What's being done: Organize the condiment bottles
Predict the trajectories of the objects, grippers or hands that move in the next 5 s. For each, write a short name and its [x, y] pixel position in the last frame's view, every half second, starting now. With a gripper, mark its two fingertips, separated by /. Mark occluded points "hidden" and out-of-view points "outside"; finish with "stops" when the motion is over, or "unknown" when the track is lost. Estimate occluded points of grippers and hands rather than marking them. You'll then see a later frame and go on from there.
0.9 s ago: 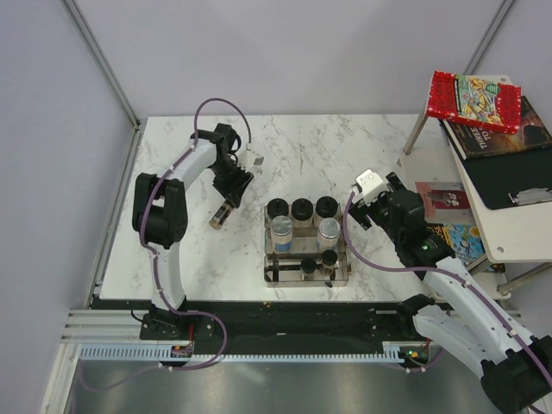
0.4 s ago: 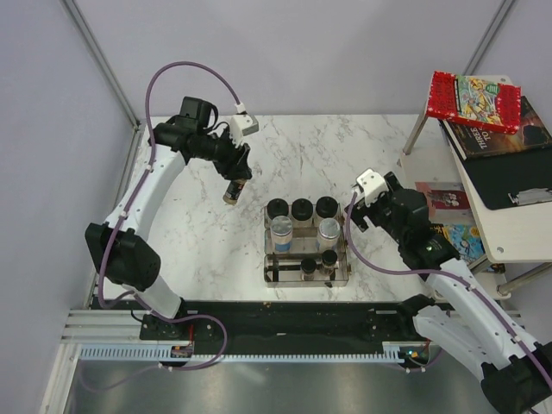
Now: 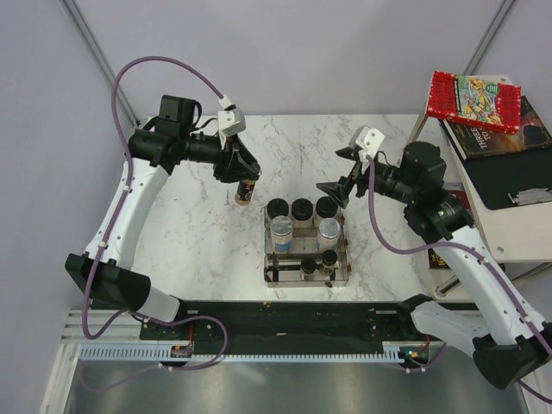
small brown spice bottle with black cap: [247, 186] [252, 184] [259, 176] [262, 175] [267, 175] [272, 183] [275, 186] [276, 185] [271, 192] stops
left gripper: [247, 179]/[260, 172] [257, 180]/[262, 161] [266, 170]/[272, 154] [269, 172]/[275, 155] [270, 174]/[276, 157] [269, 183]/[275, 165] [268, 191]/[274, 169] [267, 204]/[272, 168] [271, 204]/[274, 176] [270, 204]/[274, 186] [270, 204]/[274, 186]
right gripper: [317, 185]/[336, 153] [286, 199]/[287, 165] [257, 204]/[266, 169] [253, 196]/[259, 177] [257, 197]/[266, 177] [264, 204]/[276, 182] [271, 205]/[281, 184] [275, 203]/[285, 183] [270, 211]/[281, 190] stops

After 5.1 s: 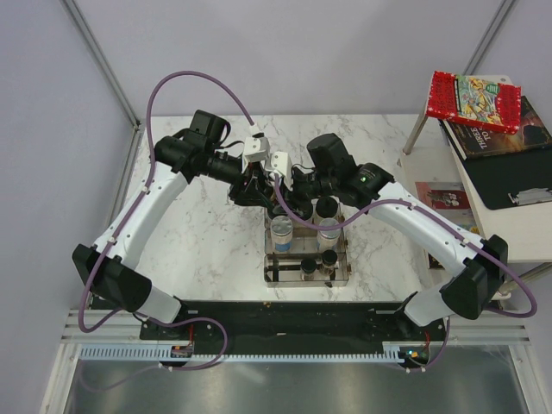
small brown spice bottle with black cap: [270, 195] [270, 195] [270, 195] [273, 203] [279, 234] [279, 243] [283, 259] hidden hidden [285, 266] [285, 266]
left gripper: [270, 204]/[274, 186] [270, 204]/[274, 187] [270, 203]/[274, 187] [270, 210]/[275, 196] [271, 237]/[278, 225] [270, 247]/[278, 236] [275, 263]/[287, 253] [275, 267]/[288, 257] [276, 272]/[290, 261] [268, 266]/[285, 254] [230, 221]/[252, 202]
right gripper: [271, 212]/[281, 192] [271, 212]/[281, 192] [272, 211]/[282, 192] [292, 210]/[293, 188] [348, 189]/[330, 169] [353, 185]/[338, 163] [357, 186]/[342, 163] [357, 188]/[342, 166] [358, 191]/[342, 169] [358, 192]/[342, 170] [361, 187]/[348, 161]

